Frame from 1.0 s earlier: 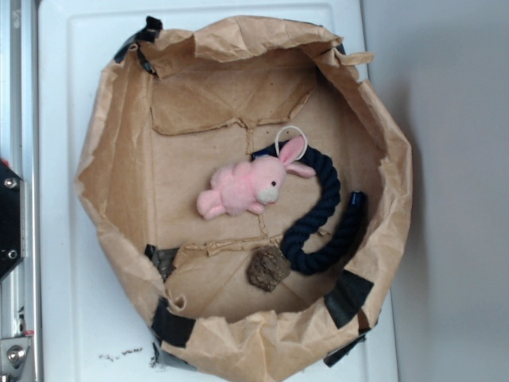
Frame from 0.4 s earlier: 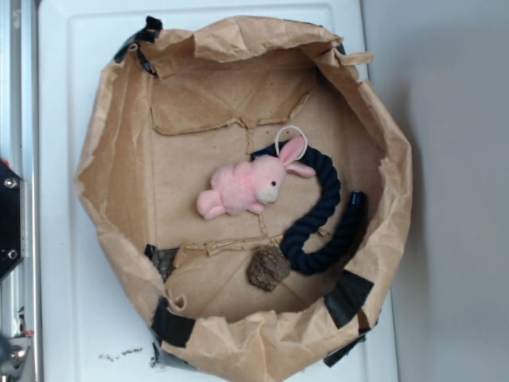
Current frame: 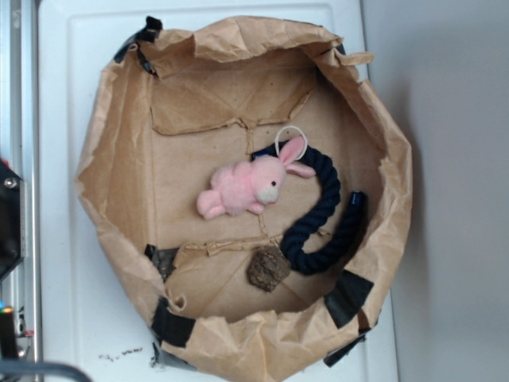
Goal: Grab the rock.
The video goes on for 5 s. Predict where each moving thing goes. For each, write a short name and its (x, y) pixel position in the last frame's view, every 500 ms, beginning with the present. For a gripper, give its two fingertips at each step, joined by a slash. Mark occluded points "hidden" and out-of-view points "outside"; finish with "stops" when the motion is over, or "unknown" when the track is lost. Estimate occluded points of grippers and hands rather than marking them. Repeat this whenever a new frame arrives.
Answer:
robot's right gripper: outside (106, 258)/outside (196, 284)/outside (200, 283)/outside (285, 230)/(283, 333) (263, 216)/(258, 298) (253, 244)/(250, 321) (256, 278)/(258, 354) (281, 282)/(290, 354) (287, 288)/(294, 342) (297, 269)/(303, 301)

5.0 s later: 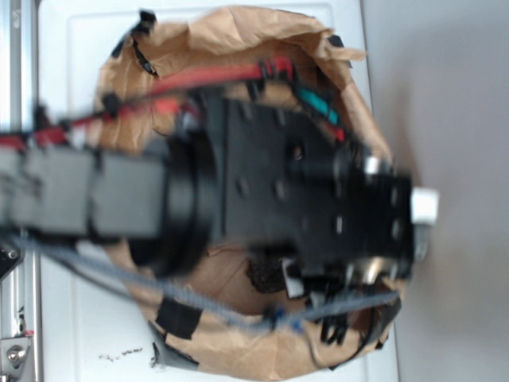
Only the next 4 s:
robot's right gripper: (297, 269)/(303, 301) (298, 202)/(307, 244) (248, 210)/(253, 289) (242, 249)/(249, 327) (267, 277)/(279, 353) (269, 277)/(281, 353) (275, 274)/(284, 337) (263, 283)/(273, 340) (279, 229)/(297, 293)

